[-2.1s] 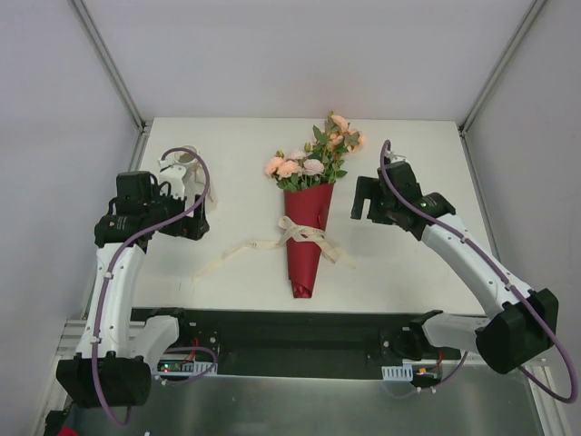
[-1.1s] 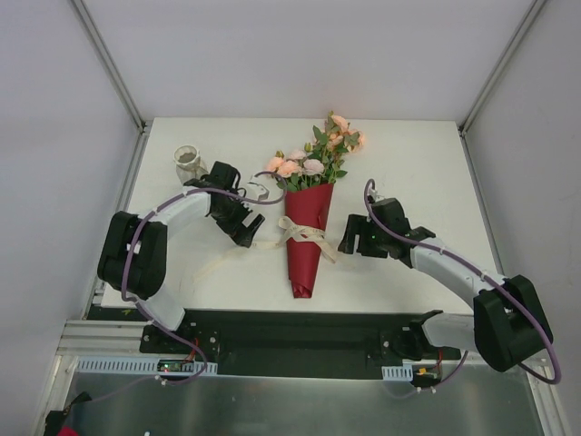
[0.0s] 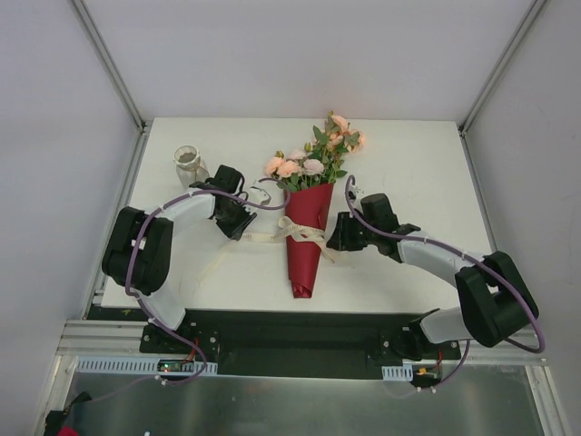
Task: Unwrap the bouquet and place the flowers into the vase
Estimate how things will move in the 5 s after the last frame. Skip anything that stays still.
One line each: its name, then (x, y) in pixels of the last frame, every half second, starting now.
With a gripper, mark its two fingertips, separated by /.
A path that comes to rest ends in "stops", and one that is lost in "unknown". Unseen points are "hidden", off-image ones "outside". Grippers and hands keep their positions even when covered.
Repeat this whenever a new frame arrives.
robot's left gripper: (236, 234)/(239, 237) (234, 233)/(237, 237) (234, 233)/(238, 238) (237, 236)/(238, 237) (230, 225)/(231, 226) (165, 222)/(166, 222) (121, 221)/(156, 224) (156, 220)/(186, 227) (163, 227)/(192, 234) stops
robot's right gripper: (327, 244)/(334, 244) (324, 242)/(341, 239) (326, 247)/(335, 244) (329, 237)/(329, 237) (361, 220)/(361, 220) (431, 220)/(431, 220) (418, 218)/(450, 232) (319, 275)/(344, 250) (296, 289)/(312, 261) (293, 280)/(309, 255) (293, 275)/(309, 252)

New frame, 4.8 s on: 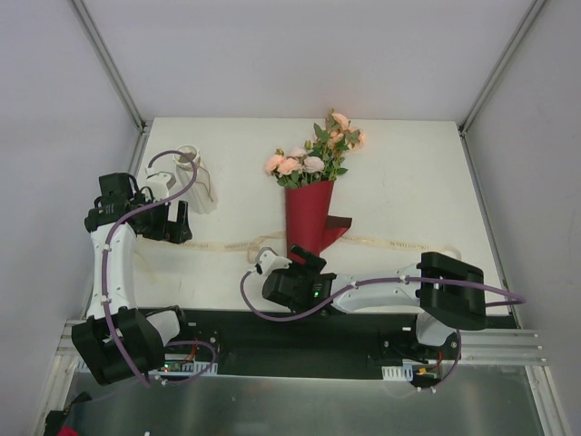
red and brown wrapping paper: (310, 231) (310, 228) (309, 226) (308, 225) (309, 225) (310, 225) (301, 218) (303, 229) (319, 244) (334, 247) (349, 250)
robot's left gripper: (161, 228)/(191, 235) (160, 227)/(190, 234) (160, 227)/(190, 234) (162, 227)/(192, 234) (161, 227)/(191, 235) (160, 227)/(190, 235) (160, 227)/(190, 235) (157, 221)/(188, 230) (189, 214)/(216, 232) (251, 238)/(265, 262) (293, 233)/(307, 249)
robot's right gripper: (293, 276)/(310, 253) (295, 269)/(311, 250) (314, 237)/(341, 226) (302, 273)/(323, 251) (302, 266)/(322, 246) (300, 249)/(321, 233) (309, 224)/(336, 215) (356, 215)/(393, 218) (365, 212)/(404, 223) (409, 208)/(446, 225) (407, 212)/(442, 225)

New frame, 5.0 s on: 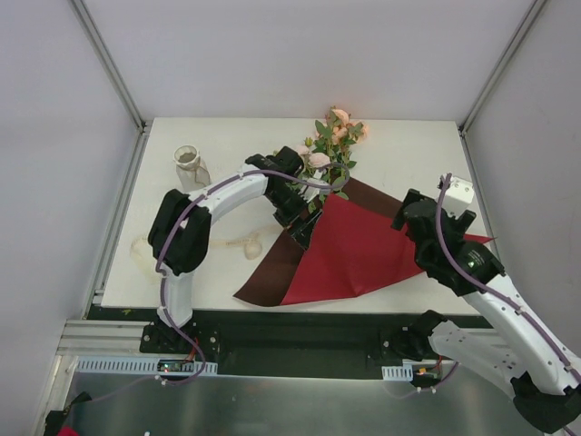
red and brown wrapping paper: (350, 251) (347, 249) (339, 242) (330, 237) (343, 238) (352, 258) (349, 259) (346, 260) (348, 265) (348, 272) (347, 267)
robot's left gripper: (296, 233)/(309, 248) (310, 250)/(314, 254) (298, 238)/(298, 238) (289, 239)/(289, 240) (300, 281)/(299, 283) (298, 297)/(295, 301) (298, 260)/(296, 265) (288, 211)/(289, 218) (259, 186)/(275, 219) (194, 186)/(223, 210) (187, 192)/(217, 215)
robot's right gripper: (406, 211)/(442, 224) (409, 194)/(443, 207) (409, 191)/(441, 204) (404, 185)/(435, 199) (381, 156)/(411, 167) (343, 175)/(370, 179) (353, 233)/(376, 235) (358, 279)/(378, 279) (366, 205)/(391, 198) (339, 190)/(360, 187) (330, 195)/(344, 192)

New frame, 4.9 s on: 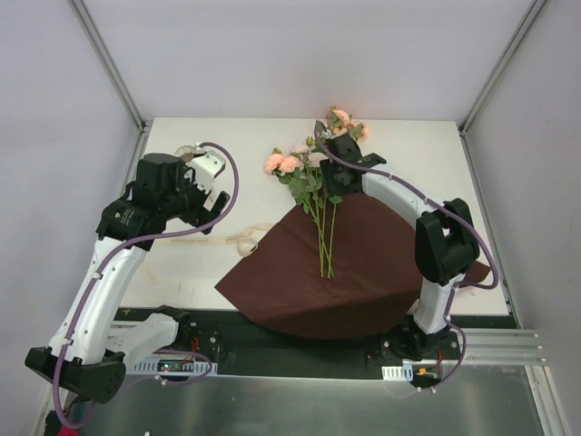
red and brown wrapping paper: (347, 268) (345, 263) (343, 262) (345, 266) (350, 277) (344, 284) (341, 284) (334, 276) (331, 273) (333, 278) (333, 284)
long peach rose stem with bud: (339, 176) (339, 176) (331, 179) (334, 173) (348, 153) (321, 119) (226, 44) (170, 41) (145, 60) (149, 88) (156, 97)
leafy peach rose stem: (328, 179) (328, 179) (320, 179) stops
robot's left gripper: (188, 191)/(218, 214) (176, 194)/(208, 215) (222, 243)/(236, 273) (252, 261)/(253, 293) (253, 257)/(252, 288) (222, 227)/(230, 257) (189, 170)/(219, 206) (125, 182)/(170, 203) (110, 170)/(161, 179) (116, 154)/(164, 160) (160, 164)/(197, 181)
robot's right gripper: (330, 193)/(345, 190) (330, 214)/(341, 212) (332, 216)/(332, 216) (336, 199)/(336, 199) (348, 185)/(348, 185) (332, 176)/(333, 176) (248, 109)/(249, 109) (176, 76)/(177, 75) (169, 112)/(170, 112) (214, 152)/(214, 151) (238, 155)/(238, 155)

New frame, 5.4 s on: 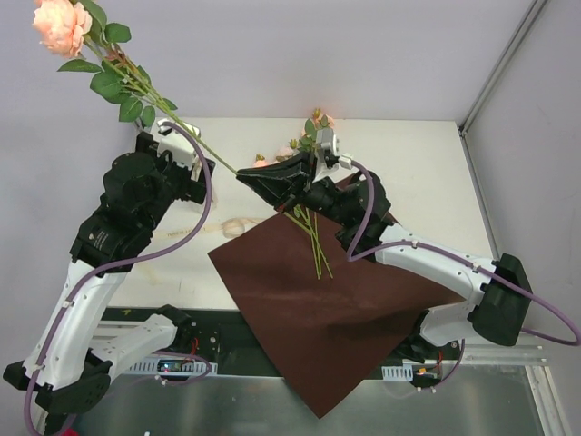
long peach rose stem with bud: (162, 105) (216, 102) (231, 104) (242, 116) (268, 117) (288, 87) (272, 74) (222, 61) (205, 86) (198, 111) (199, 123)
robot's left gripper: (165, 152)/(204, 169) (169, 152)/(207, 169) (166, 153)/(203, 170) (164, 153)/(200, 169) (149, 149)/(191, 164) (69, 143)/(124, 139) (96, 157)/(145, 159) (105, 161)/(153, 165) (115, 167)/(160, 171) (133, 174)/(175, 180) (129, 177)/(170, 179)
robot's right gripper: (237, 173)/(237, 173) (212, 193)/(212, 193) (207, 190)/(207, 190) (202, 189)/(204, 186) (203, 183)/(204, 183) (228, 123)/(228, 122) (216, 122)/(216, 122) (199, 114)/(199, 113) (191, 140)/(191, 139) (188, 164)/(196, 154) (249, 178)/(262, 165)

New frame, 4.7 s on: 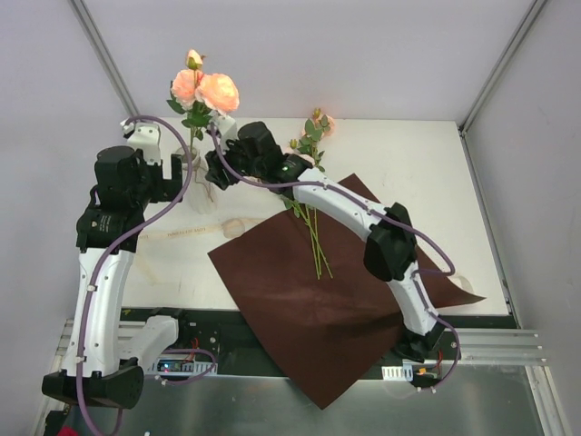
twin-bloom peach rose stem: (293, 204) (293, 204) (293, 204) (293, 204) (293, 204) (293, 204) (292, 204) (290, 192) (287, 171) (283, 132) (202, 110)
robot's left gripper: (134, 175)/(175, 179) (129, 181)/(169, 182) (132, 196)/(169, 196) (132, 196)/(169, 197) (132, 197)/(169, 198) (132, 198)/(170, 200) (133, 198)/(170, 200) (134, 200)/(170, 202) (128, 195)/(166, 196) (107, 188)/(147, 181) (101, 186)/(139, 175)
robot's right gripper: (207, 176)/(219, 164) (288, 187)/(302, 178) (309, 201)/(321, 196) (304, 206)/(313, 203) (296, 214)/(304, 210) (291, 211)/(299, 206) (294, 210)/(303, 205) (298, 210)/(300, 209) (293, 192)/(293, 191) (314, 184)/(314, 184) (217, 144)/(217, 143)

